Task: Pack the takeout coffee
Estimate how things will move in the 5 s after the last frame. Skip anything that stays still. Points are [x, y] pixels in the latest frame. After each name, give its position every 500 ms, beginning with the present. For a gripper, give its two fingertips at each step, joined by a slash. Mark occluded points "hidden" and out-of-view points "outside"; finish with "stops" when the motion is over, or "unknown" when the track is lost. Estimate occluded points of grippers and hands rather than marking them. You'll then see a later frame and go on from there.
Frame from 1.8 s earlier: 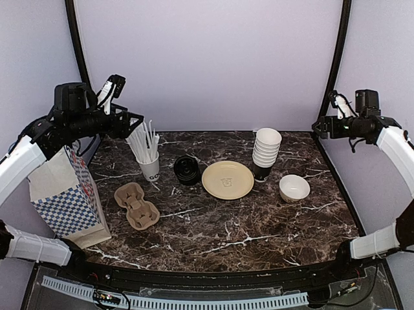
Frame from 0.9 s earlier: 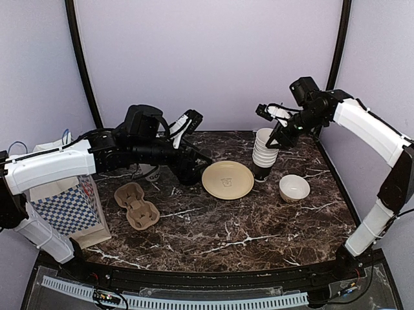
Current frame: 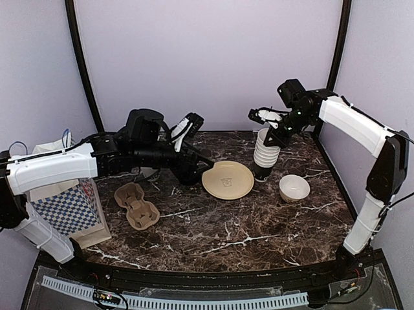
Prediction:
black paper coffee cup: [268, 145] [268, 145] [269, 144] [271, 144] [270, 143] [271, 143] [278, 138] [283, 128] [282, 126] [280, 123] [282, 113]
stack of paper cups: [266, 157] [266, 156] [267, 156] [268, 156] [268, 156] [269, 155] [274, 151] [279, 142] [276, 144] [274, 147] [274, 147]
robot's right gripper: [265, 144]/[266, 144] [265, 142]/[265, 142] [266, 141]/[266, 140] [267, 143]/[267, 143] [267, 143]/[268, 140] [268, 139]/[269, 139] [273, 134]/[273, 134] [282, 121]/[282, 120] [286, 116]/[286, 115] [276, 121]/[276, 121] [282, 109]/[282, 109]

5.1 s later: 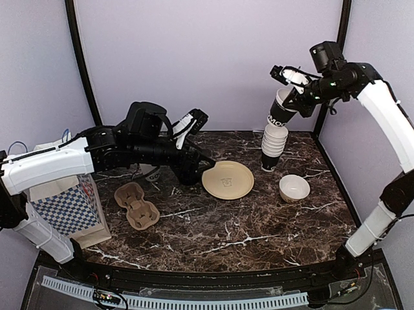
black paper coffee cup: [283, 108] [245, 186] [224, 217] [220, 225] stops
robot's left gripper: [202, 152]/[214, 164] [175, 140]/[192, 151] [161, 139]/[181, 148] [159, 140]/[178, 149] [176, 157]/[188, 164] [193, 160]/[206, 163] [187, 163]/[198, 163] [191, 161]/[201, 161] [191, 164]/[199, 164] stops
robot's right gripper: [283, 106]/[283, 105] [249, 190]/[249, 189] [226, 231]/[226, 230] [223, 236]/[221, 232] [239, 185]/[238, 172] [265, 172]/[269, 166] [263, 172]/[266, 165] [261, 174]/[264, 168] stops

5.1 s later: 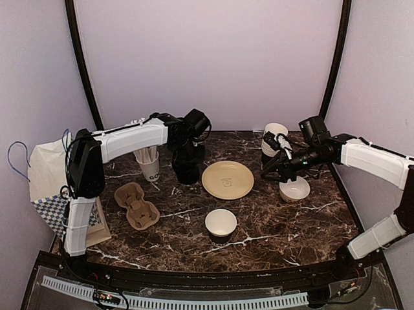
black plastic lid: [185, 163] [186, 149] [217, 119] [219, 113] [223, 112] [227, 113] [227, 115] [228, 118] [228, 132] [228, 176] [225, 202]
robot's left gripper: [193, 164]/[196, 164] [198, 155]/[200, 155] [223, 122]/[226, 122] [219, 119]/[220, 120] [226, 116]/[227, 116] [228, 117]/[229, 117] [229, 117]/[229, 118] [229, 119]/[229, 120] [213, 132]/[220, 139] [165, 138]/[181, 143] [157, 138]/[174, 141]
robot's right gripper: [262, 176]/[264, 169] [262, 176]/[264, 170] [260, 138]/[262, 131] [257, 106]/[247, 115] [238, 112]/[229, 122] [233, 115]/[225, 124] [232, 114]/[224, 123] [231, 117]/[223, 124] [233, 126]/[233, 128] [235, 186]/[234, 168] [234, 222]/[229, 201]

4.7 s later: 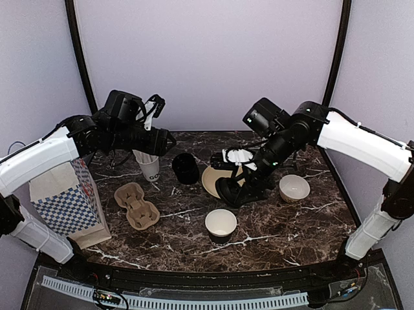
black plastic lid: [228, 191] [223, 208] [221, 218] [221, 220] stops
robot's left gripper: [159, 139]/[175, 143] [156, 138]/[172, 141] [156, 140]/[172, 143] [157, 141]/[173, 145] [173, 158]/[185, 160] [184, 208]/[194, 209] [198, 218]/[206, 217] [201, 219]/[209, 218] [202, 220]/[209, 220] [204, 223]/[209, 222] [199, 217]/[209, 217]
robot's right gripper: [237, 203]/[233, 181] [233, 226]/[227, 205] [228, 228]/[223, 207] [229, 233]/[222, 206] [239, 205]/[238, 177] [248, 217]/[251, 209] [240, 218]/[242, 214] [237, 219]/[238, 217] [237, 222]/[239, 220] [236, 223]/[238, 223] [234, 215]/[236, 214]

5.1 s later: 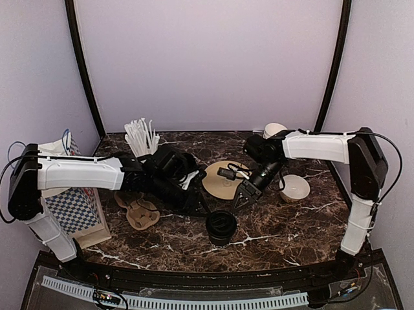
black paper coffee cup: [221, 229] [221, 229] [221, 229] [220, 228] [217, 228] [217, 228] [216, 228] [214, 227] [216, 226] [211, 219] [210, 223]
black plastic lid: [221, 223] [221, 223] [221, 223] [220, 223] [217, 222] [217, 222] [216, 221] [214, 221] [216, 218] [214, 217] [215, 228]
robot's left gripper: [200, 215]/[210, 216] [199, 205]/[211, 208] [205, 202]/[216, 205] [196, 201]/[207, 204] [191, 205]/[201, 208] [197, 211]/[206, 211] [199, 211]/[208, 212] [198, 212]/[204, 212] [196, 212]/[204, 212] [200, 187]/[211, 188] [196, 190]/[208, 195]
robot's right gripper: [232, 211]/[234, 210] [243, 214]/[244, 207] [242, 222]/[244, 214] [234, 219]/[236, 214] [233, 208]/[235, 203] [241, 231]/[241, 223] [228, 229]/[230, 222] [227, 230]/[232, 223] [230, 223]/[235, 214] [232, 209]/[235, 197] [232, 204]/[234, 190]

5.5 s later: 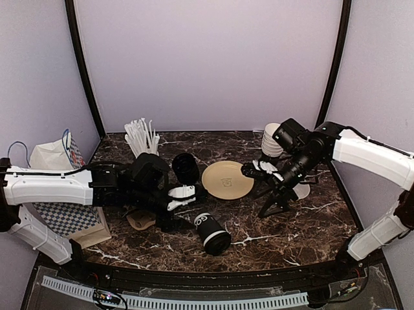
black paper coffee cup: [212, 232] [213, 232] [215, 231] [222, 218] [230, 196] [232, 184] [232, 185] [235, 188] [267, 176] [299, 173] [327, 172]
black plastic lid: [217, 243] [222, 240] [228, 236] [236, 218] [241, 190] [241, 174] [241, 174] [241, 177] [274, 164] [304, 163] [330, 162]
robot's left gripper: [193, 205]/[194, 228] [210, 215]/[200, 243] [215, 217]/[205, 241] [215, 216]/[211, 236] [223, 185]/[231, 205] [225, 183]/[233, 202] [226, 184]/[234, 203] [222, 182]/[234, 205] [211, 181]/[226, 205] [206, 180]/[223, 203] [203, 176]/[219, 198]
robot's right gripper: [260, 216]/[253, 198] [264, 227]/[256, 209] [264, 227]/[256, 210] [265, 211]/[257, 195] [258, 182]/[252, 165] [248, 183]/[246, 162] [246, 182]/[243, 164] [245, 182]/[244, 168] [275, 168]/[279, 158] [322, 151]/[333, 146] [324, 163]/[336, 159]

